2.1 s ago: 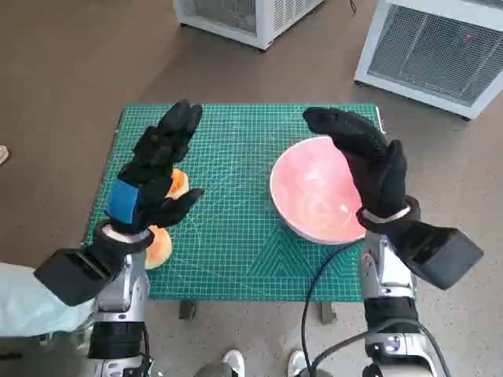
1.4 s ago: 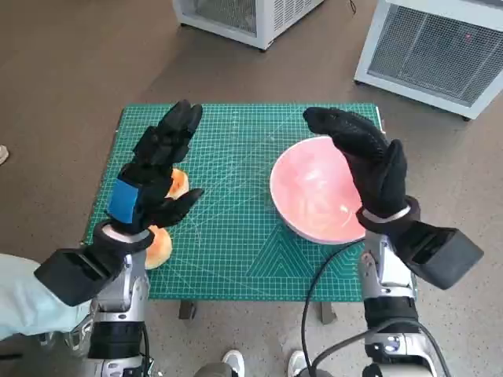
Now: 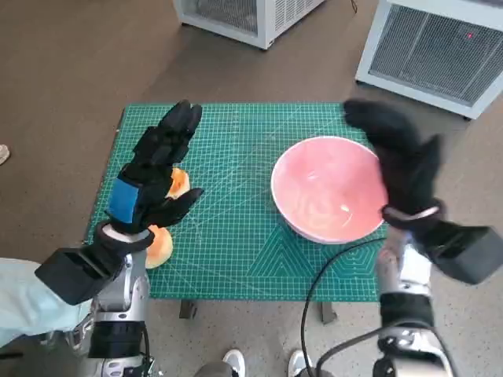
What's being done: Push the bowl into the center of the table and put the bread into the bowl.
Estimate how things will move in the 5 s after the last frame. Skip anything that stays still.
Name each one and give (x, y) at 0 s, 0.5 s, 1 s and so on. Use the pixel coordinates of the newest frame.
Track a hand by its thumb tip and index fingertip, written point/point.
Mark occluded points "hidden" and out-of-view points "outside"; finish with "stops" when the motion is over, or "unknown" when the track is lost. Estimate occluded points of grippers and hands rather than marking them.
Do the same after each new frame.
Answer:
pink bowl: (331, 190) (331, 190) (331, 190) (331, 190) (329, 190) (316, 189) (298, 189) (282, 189) (267, 189) (258, 189) (258, 189)
hand on the left: (202, 190)/(198, 106) (200, 190)/(197, 106) (199, 190)/(196, 106) (197, 189)/(194, 106) (192, 188)/(188, 104) (186, 190)/(180, 104) (179, 194)/(171, 107) (173, 197)/(161, 112) (167, 199)/(151, 117) (166, 199)/(150, 116) (175, 192)/(163, 109)
hand on the right: (437, 135)/(345, 106) (489, 131)/(411, 92) (492, 130)/(437, 100) (473, 130)/(431, 117) (443, 135)/(404, 128) (421, 134)/(383, 127) (403, 125)/(365, 119) (385, 120)/(347, 115) (368, 115)/(330, 112) (362, 111)/(318, 106) (373, 110)/(315, 99)

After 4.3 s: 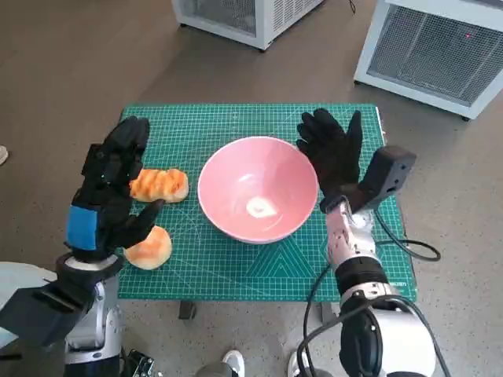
hand on the left: (163, 201)/(145, 119) (172, 195)/(158, 112) (181, 188)/(171, 105) (189, 182)/(183, 97) (192, 182)/(185, 94) (194, 181)/(187, 91) (186, 181)/(180, 91) (150, 183)/(150, 105) (152, 189)/(162, 125) (155, 199)/(170, 145) (160, 206)/(173, 159)
hand on the right: (358, 112)/(319, 109) (369, 111)/(316, 102) (380, 110)/(313, 95) (391, 109)/(310, 88) (394, 117)/(309, 94) (397, 124)/(309, 99) (399, 130)/(308, 104) stops

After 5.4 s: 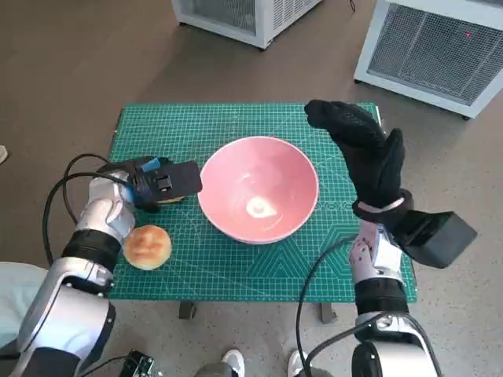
long ridged bread: (159, 185) (158, 178) (161, 165) (181, 137) (215, 156) (249, 175) (263, 182) (257, 192) (252, 203) (265, 193) (267, 191)
hand on the left: (158, 208)/(171, 163) (159, 202)/(170, 157) (161, 189)/(173, 144) (175, 158)/(193, 114) (206, 173)/(232, 134) (237, 189)/(270, 153) (250, 196)/(286, 161) (249, 201)/(287, 155) (229, 214)/(271, 147) (184, 234)/(225, 150) (169, 248)/(203, 164)
hand on the right: (397, 130)/(307, 105) (400, 130)/(307, 106) (401, 130)/(308, 106) (400, 131)/(307, 107) (401, 131)/(308, 108) (402, 132)/(309, 109) (404, 134)/(309, 111) (405, 135)/(310, 112) (403, 136)/(309, 113) (400, 139)/(306, 115) (396, 139)/(303, 116)

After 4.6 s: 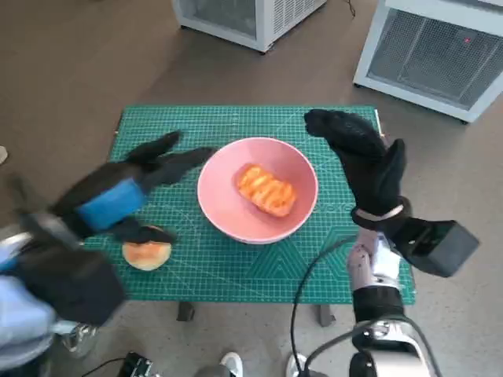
round bread bun: (148, 247) (148, 247) (148, 247) (148, 247) (148, 247) (146, 245) (143, 245) (149, 233) (180, 203) (212, 173) (229, 174)
hand on the left: (175, 238)/(215, 150) (167, 251)/(200, 168) (160, 264)/(185, 185) (152, 277)/(171, 203) (150, 273)/(168, 212) (146, 268)/(165, 218) (143, 265)/(162, 223) (146, 255)/(167, 214) (171, 223)/(200, 182) (196, 192)/(233, 151) (214, 193)/(252, 148)
hand on the right: (399, 140)/(306, 115) (396, 138)/(302, 117) (392, 137)/(299, 118) (388, 136)/(296, 119) (390, 136)/(297, 119) (394, 135)/(301, 117) stops

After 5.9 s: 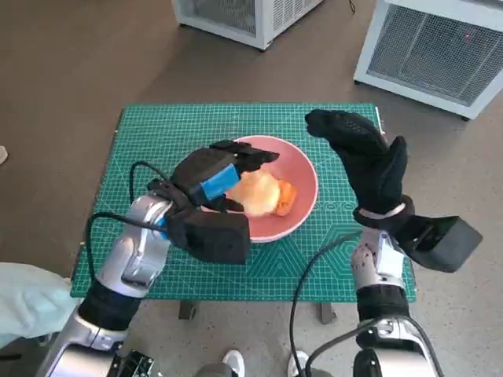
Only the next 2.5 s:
round bread bun: (254, 192) (251, 198) (249, 203) stops
hand on the left: (243, 208)/(278, 156) (229, 195)/(243, 122) (215, 182)/(207, 88) (207, 175)/(187, 70) (208, 180)/(192, 73) (209, 184)/(196, 77)
hand on the right: (401, 137)/(307, 116) (403, 134)/(307, 112) (404, 131)/(307, 108) (405, 127)/(307, 102) (402, 122)/(305, 96) (400, 116)/(304, 89)

